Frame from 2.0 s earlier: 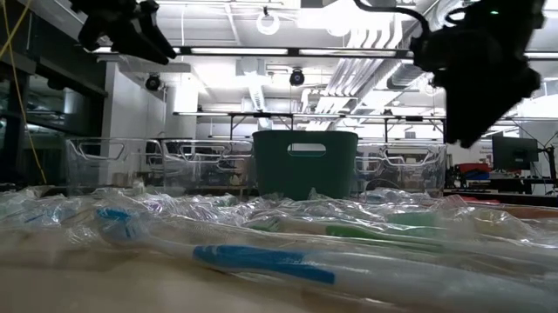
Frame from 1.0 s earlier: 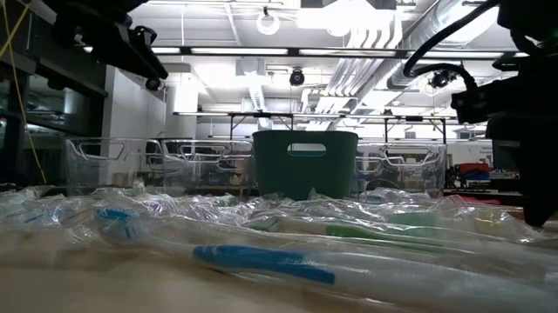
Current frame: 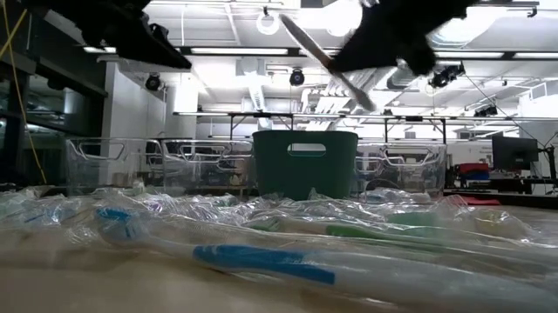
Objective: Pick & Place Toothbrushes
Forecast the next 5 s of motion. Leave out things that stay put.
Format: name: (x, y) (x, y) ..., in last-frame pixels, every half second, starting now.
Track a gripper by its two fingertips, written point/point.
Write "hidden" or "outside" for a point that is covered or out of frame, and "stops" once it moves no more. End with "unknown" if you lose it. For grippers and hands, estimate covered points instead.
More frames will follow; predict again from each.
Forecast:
wrapped orange and white toothbrush: (328, 63) (299, 58) (270, 53) (252, 54) (250, 63) (247, 70) (239, 75) (235, 70) (230, 57) (223, 83) (216, 120)
robot's left gripper: (190, 68)/(183, 68) (223, 50)/(218, 44) (235, 42)/(229, 43) (236, 39)/(231, 60) (237, 38)/(233, 60) (241, 47)/(236, 68) (240, 59)/(237, 70) (238, 66)/(238, 67) (227, 71)/(228, 73) (222, 105)/(223, 105) (217, 137)/(218, 137)
robot's right gripper: (329, 68)/(330, 68) (270, 25)/(271, 26) (253, 53)/(253, 54) (253, 52)/(254, 54) (249, 57)/(249, 59) (239, 67)/(239, 69) (230, 65)/(230, 67) (228, 49)/(233, 64) (263, 11)/(273, 41) (272, 22)/(285, 48) (273, 25)/(286, 51)

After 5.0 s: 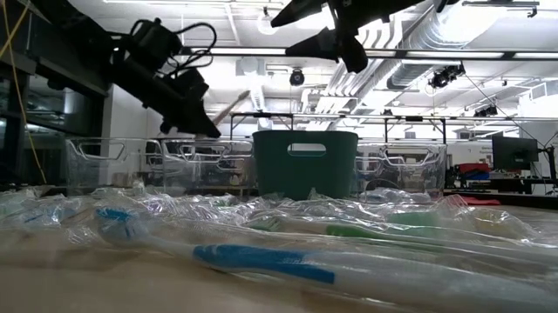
wrapped orange and white toothbrush: (216, 120) (214, 130) (212, 188) stops
wrapped red toothbrush with yellow bristles: (440, 216) (440, 216) (440, 216) (440, 216) (440, 216) (440, 216) (446, 216) (458, 202) (400, 126) (299, 79) (295, 90)
robot's left gripper: (217, 137)/(218, 137) (211, 145)/(212, 144) (208, 145)/(216, 144) (213, 113)/(218, 111) (209, 75)/(208, 75) (209, 75)/(208, 77) (208, 78)/(206, 80) (207, 80)/(205, 82) (209, 88)/(207, 89) (223, 87)/(221, 79) (233, 33)/(223, 50)
robot's right gripper: (273, 25)/(286, 51) (273, 27)/(286, 53) (273, 27)/(287, 53) (281, 47)/(296, 72) (352, 109)/(375, 130) (354, 177)/(382, 193) (366, 209)/(388, 216) (384, 209)/(386, 210) (317, 99)/(319, 100) (268, 52)/(269, 53) (262, 78)/(263, 80)

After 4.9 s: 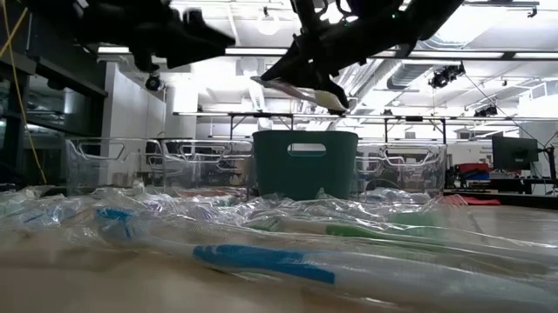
wrapped red toothbrush with yellow bristles: (296, 92) (288, 79) (279, 66) (280, 66) (278, 69) (258, 85) (225, 113) (206, 138) (207, 164) (208, 186) (210, 188)
robot's left gripper: (233, 40)/(224, 50) (243, 33)/(236, 64) (270, 41)/(262, 74) (280, 63)/(275, 77) (278, 68)/(278, 69) (257, 87)/(257, 87) (217, 113)/(217, 113) (209, 142)/(209, 142) (223, 137)/(215, 145) (230, 122)/(219, 136) (215, 81)/(210, 93)
robot's right gripper: (263, 79)/(264, 81) (259, 58)/(259, 59) (259, 55)/(259, 57) (258, 54)/(258, 55) (257, 48)/(259, 57) (281, 21)/(287, 44) (288, 7)/(296, 31) (290, 13)/(298, 36) (291, 16)/(300, 39) (298, 21)/(307, 46) (331, 62)/(346, 83)

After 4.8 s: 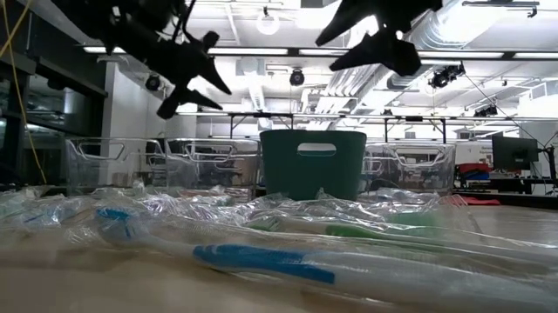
wrapped green and white toothbrush: (344, 207) (344, 207) (344, 207) (344, 207) (343, 207) (328, 162) (305, 88) (285, 27) (280, 22) (280, 27) (279, 28)
robot's left gripper: (228, 94)/(220, 107) (197, 54)/(192, 61) (185, 62)/(178, 67) (183, 72)/(175, 77) (182, 79)/(174, 84) (182, 80)/(174, 84) (195, 67)/(188, 66) (245, 37)/(238, 34) (268, 31)/(265, 23) (269, 24)/(266, 16) (269, 24)/(266, 16)
robot's right gripper: (318, 45)/(331, 68) (335, 120)/(353, 134) (328, 193)/(350, 200) (310, 181)/(331, 188) (307, 202)/(318, 205) (316, 177)/(316, 177) (283, 52)/(283, 53) outside outside outside outside

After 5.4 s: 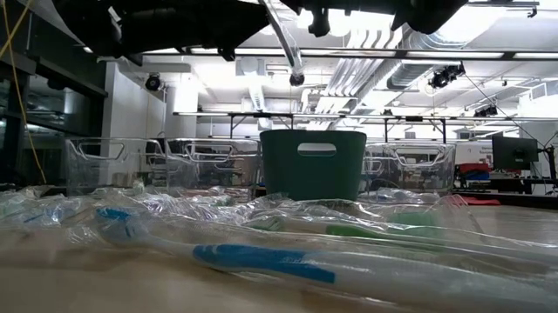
wrapped green and white toothbrush: (278, 28) (278, 28) (277, 30) (269, 37) (250, 47) (194, 72) (163, 128) (146, 163) (135, 181) stops
robot's left gripper: (268, 19)/(265, 11) (271, 18)/(267, 5) (271, 15)/(270, 12) (271, 19)/(271, 19) (251, 54)/(251, 54) (192, 79)/(192, 79) (164, 131)/(162, 132) (151, 158)/(145, 161) (152, 151)/(139, 157) (180, 119)/(170, 129) (185, 78)/(178, 88)
robot's right gripper: outside outside outside outside outside outside/(308, 3) outside/(308, 10) outside/(308, 14) (298, 13)/(313, 32) (317, 71)/(333, 88) (294, 138)/(319, 155)

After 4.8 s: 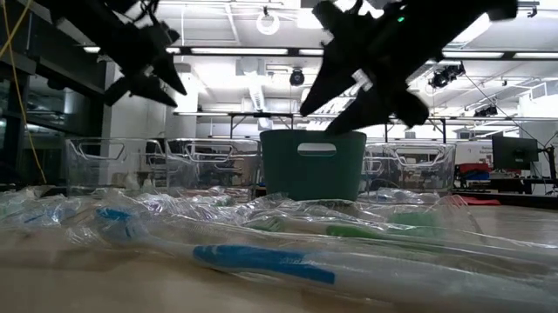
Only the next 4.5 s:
wrapped blue and white toothbrush: (349, 213) (349, 213) (349, 213) (350, 212) (357, 200) (378, 138) (387, 78) (392, 104) (391, 135) (391, 156)
robot's left gripper: (185, 95)/(176, 105) (185, 72)/(177, 82) (185, 72)/(178, 81) (185, 72)/(177, 82) (185, 72)/(177, 82) (185, 71)/(177, 80) (185, 71)/(177, 80) (185, 72)/(177, 81) (182, 77)/(173, 85) (181, 77)/(173, 85)
robot's right gripper: (302, 113)/(325, 132) (297, 173)/(322, 185) (284, 185)/(309, 199) (284, 199)/(301, 210) (295, 197)/(295, 197) (333, 105)/(333, 105) (364, 48)/(364, 48) (375, 86)/(376, 86) (377, 130)/(378, 130) (377, 142)/(382, 142)

